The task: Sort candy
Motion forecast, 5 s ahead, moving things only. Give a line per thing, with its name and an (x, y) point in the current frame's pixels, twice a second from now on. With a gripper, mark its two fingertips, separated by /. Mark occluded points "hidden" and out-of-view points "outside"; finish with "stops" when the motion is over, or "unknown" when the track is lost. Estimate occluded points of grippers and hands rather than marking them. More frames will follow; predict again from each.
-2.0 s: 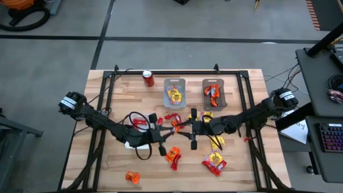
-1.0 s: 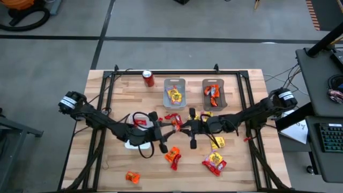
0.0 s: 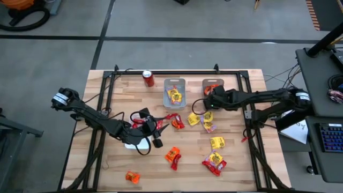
yellow candy packet: (217, 143) (217, 143) (217, 143) hidden hidden hidden hidden hidden (196, 148) (191, 151) (190, 150)
robot's left gripper: (167, 118)/(169, 123) (165, 119)/(168, 124) (167, 132)/(167, 138) (167, 130)/(168, 135) (167, 129)/(168, 134) (168, 127)/(169, 133) (168, 126)/(169, 132) (169, 130)/(170, 135) (174, 139)/(173, 144) (183, 144)/(182, 150) (188, 147)/(187, 152)
robot's right gripper: (214, 96)/(215, 96) (210, 96)/(214, 95) (200, 106)/(203, 102) (201, 134)/(203, 130) (222, 149)/(222, 144) (220, 148)/(220, 143) (219, 144)/(219, 143) (211, 144)/(211, 144) (198, 153)/(198, 153) (194, 154)/(194, 154) (193, 153)/(193, 153)

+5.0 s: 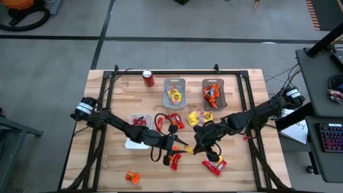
yellow candy packet: (190, 150) (189, 146) (179, 130) (178, 115) (177, 100) stops
robot's left gripper: (188, 147)/(187, 152) (187, 147)/(187, 147) (180, 129)/(180, 129) (174, 98)/(174, 98) (173, 100)/(173, 100) (175, 94)/(175, 97) (177, 100)/(178, 103) (171, 122)/(171, 126) (170, 133)/(170, 137) (170, 133)/(170, 137) (168, 126)/(168, 130)
robot's right gripper: (193, 153)/(193, 153) (191, 147)/(191, 146) (196, 132)/(196, 127) (195, 133)/(195, 127) (196, 133)/(196, 128) (196, 133)/(196, 128) (193, 127)/(193, 122) (189, 123)/(190, 119) (189, 124)/(190, 121) (191, 123)/(192, 121) (182, 125)/(183, 122)

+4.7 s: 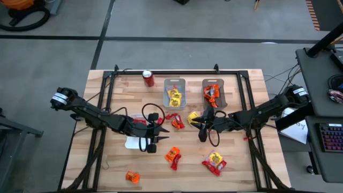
orange wrapped candy: (175, 124) (175, 124) (175, 124) (174, 125) (173, 127) (178, 124) hidden hidden hidden hidden (215, 91)
robot's left gripper: (169, 133)/(169, 137) (166, 125)/(167, 129) (164, 123)/(165, 127) (165, 123)/(165, 127) (165, 123)/(165, 127) (165, 123)/(165, 127) (165, 123)/(166, 127) (165, 123)/(166, 127) (166, 129)/(166, 133) (159, 131)/(159, 135) (163, 129)/(164, 131)
robot's right gripper: (190, 123)/(191, 121) (180, 127)/(180, 123) (176, 128)/(178, 121) (175, 130)/(177, 125) (173, 129)/(173, 128) (178, 129)/(178, 128) (208, 99)/(208, 99) (211, 87)/(212, 86) (204, 92)/(206, 89) (199, 112)/(200, 110) (202, 133)/(202, 130)

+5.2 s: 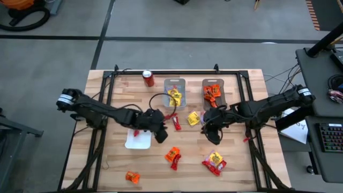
robot's left gripper: (165, 125)/(167, 128) (162, 119)/(164, 122) (161, 121)/(163, 124) (159, 119)/(161, 122) (160, 120)/(162, 123) (163, 123)/(163, 123) (169, 131)/(169, 131) (163, 122)/(164, 125) (161, 122)/(163, 127) (162, 125)/(163, 126) (166, 127)/(166, 127)

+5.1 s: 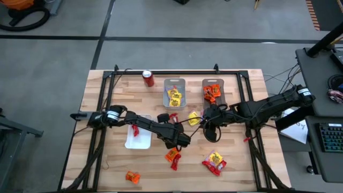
robot's left gripper: (167, 127)/(167, 127) (167, 122)/(167, 122) (148, 125)/(148, 125) (144, 128)/(144, 128) (143, 125)/(144, 129) (152, 133)/(152, 136) (156, 137)/(155, 140) (157, 134)/(156, 137) (158, 127)/(157, 130) (162, 124)/(161, 127) (163, 124)/(162, 127)
robot's right gripper: (200, 127)/(200, 125) (200, 127)/(200, 125) (200, 127)/(200, 125) (200, 127)/(200, 125) (200, 127)/(200, 125) (201, 132)/(202, 130) (218, 131)/(220, 129) (222, 136)/(224, 134) (214, 134)/(219, 130) (213, 133)/(217, 129) (209, 127)/(213, 123)

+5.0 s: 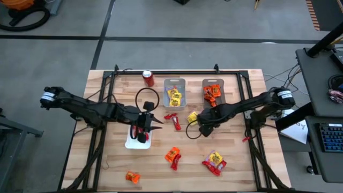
yellow and pink candy packet: hidden hidden hidden hidden hidden (182, 121) (181, 120) (178, 115) (173, 104) (174, 92) (176, 85)
robot's left gripper: (163, 124)/(162, 127) (164, 124)/(163, 127) (168, 125)/(168, 128) (175, 126)/(175, 129) (179, 122)/(179, 125) (180, 122)/(180, 125) (179, 120)/(180, 122) (179, 119)/(179, 120) (173, 108)/(173, 108) (170, 91)/(170, 91) (173, 86)/(173, 86)
robot's right gripper: (209, 127)/(213, 123) (209, 129)/(212, 126) (210, 129)/(210, 129) (200, 127)/(200, 127) (183, 123)/(184, 123) (183, 122)/(183, 122) (180, 121)/(181, 121) (182, 121)/(182, 119) (195, 127)/(197, 122) (202, 134)/(202, 132) (200, 133)/(201, 130)

